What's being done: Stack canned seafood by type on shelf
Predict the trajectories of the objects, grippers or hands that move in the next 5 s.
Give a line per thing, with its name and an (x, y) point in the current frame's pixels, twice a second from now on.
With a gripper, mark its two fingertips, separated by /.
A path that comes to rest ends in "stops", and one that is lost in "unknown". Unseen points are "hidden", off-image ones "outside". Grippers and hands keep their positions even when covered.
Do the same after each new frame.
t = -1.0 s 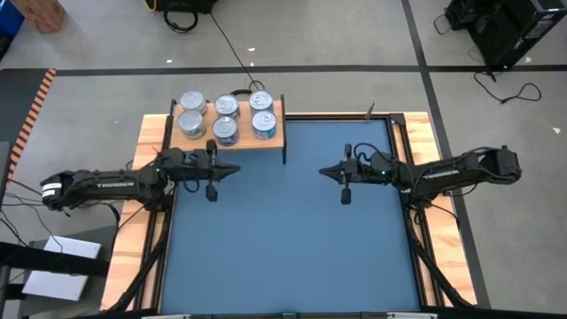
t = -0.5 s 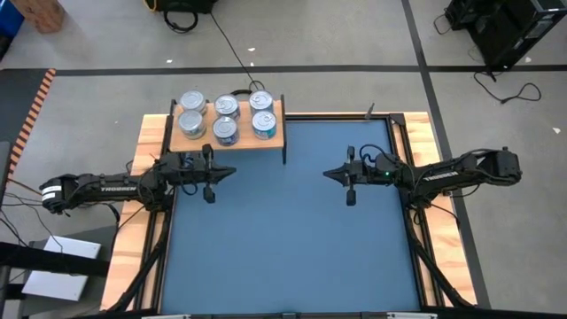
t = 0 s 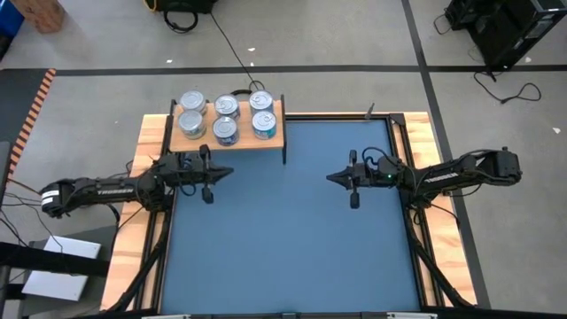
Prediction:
robot's left gripper: (234, 171)/(234, 171) (226, 165)/(226, 165) (218, 159)/(218, 159) (218, 159)/(218, 159) (218, 159)/(218, 159) (214, 156)/(214, 156) stops
robot's right gripper: (326, 178)/(326, 178) (333, 174)/(333, 174) (339, 165)/(339, 165) (340, 165)/(340, 165) (346, 163)/(346, 163) (353, 165)/(353, 165) stops

